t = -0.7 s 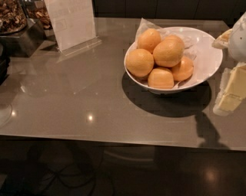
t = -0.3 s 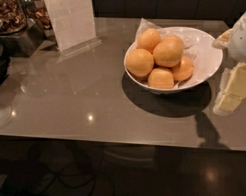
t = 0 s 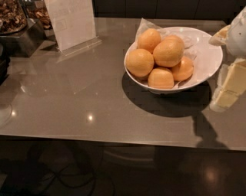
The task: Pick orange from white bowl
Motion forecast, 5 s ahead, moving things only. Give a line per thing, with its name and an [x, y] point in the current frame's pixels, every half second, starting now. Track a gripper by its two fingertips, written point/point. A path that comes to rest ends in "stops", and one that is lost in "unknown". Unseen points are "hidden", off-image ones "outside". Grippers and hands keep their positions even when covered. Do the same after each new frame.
robot gripper: [216, 108]/[210, 42] [196, 90]/[193, 32] [188, 82]/[187, 28] [186, 77]/[187, 27] [184, 72]/[186, 26] [182, 70]/[188, 29] [176, 71]/[184, 32] [169, 72]/[179, 36] [166, 73]/[178, 38] [164, 73]/[177, 38] [162, 72]/[175, 39]

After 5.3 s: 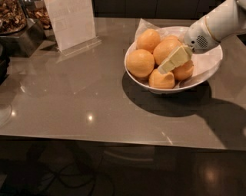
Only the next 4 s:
large orange: [169, 53] [169, 52] [169, 51] [170, 50] [172, 54] [185, 46] [192, 43] [196, 44] [201, 44]
robot gripper: [160, 71]/[173, 40] [161, 65]/[171, 42] [162, 62]/[172, 41] [165, 61]/[174, 40] [168, 63]/[176, 42] [183, 55]/[189, 35] [190, 53]/[196, 33] [194, 54]/[200, 33] [198, 56]/[204, 33]

